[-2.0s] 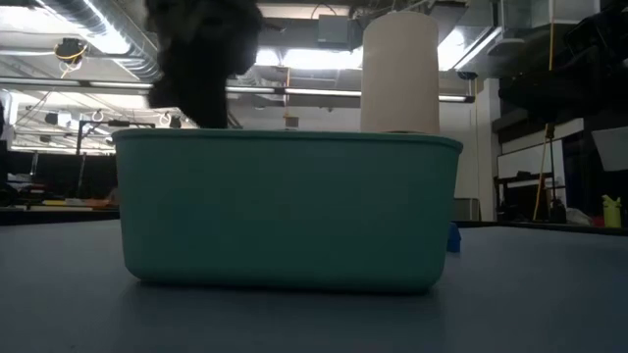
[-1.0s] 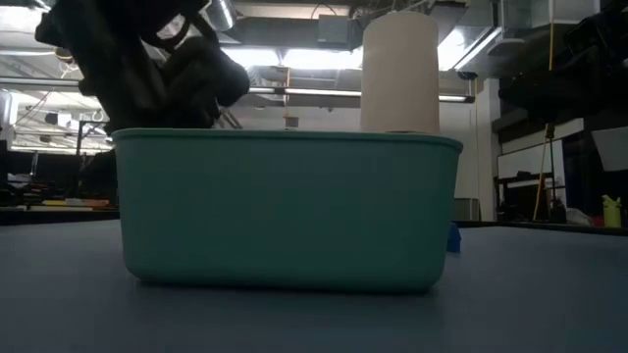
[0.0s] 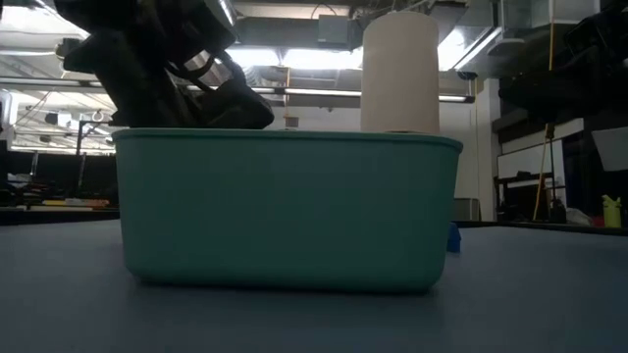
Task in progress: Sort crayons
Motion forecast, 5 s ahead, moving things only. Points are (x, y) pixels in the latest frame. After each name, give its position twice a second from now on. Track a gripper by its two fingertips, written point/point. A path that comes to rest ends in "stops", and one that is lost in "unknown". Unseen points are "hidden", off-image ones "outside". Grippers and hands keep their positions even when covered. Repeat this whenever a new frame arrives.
robot's left gripper: (225, 228)/(237, 222) (221, 245)/(233, 240) (212, 251)/(216, 249) (210, 252)/(212, 251) (205, 219)/(206, 219) (270, 140)/(271, 140) (295, 143)/(295, 143) (300, 163)/(301, 164) (302, 161)/(305, 162) (307, 104)/(307, 104) (262, 19)/(262, 19)

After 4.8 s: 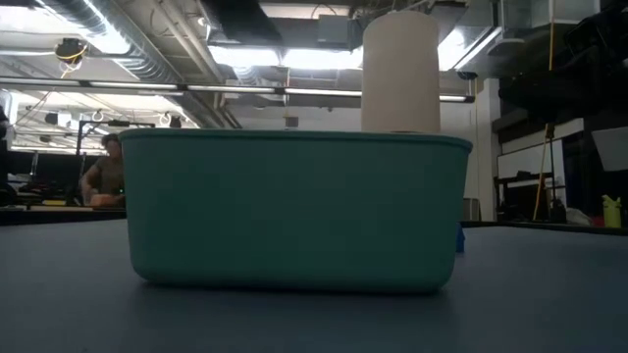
robot's left gripper: (282, 41)/(282, 41) (224, 45)/(224, 45) (182, 71)/(182, 71) (171, 67)/(171, 67) (169, 71)/(169, 71) (160, 73)/(160, 73) (156, 89)/(156, 89) stops

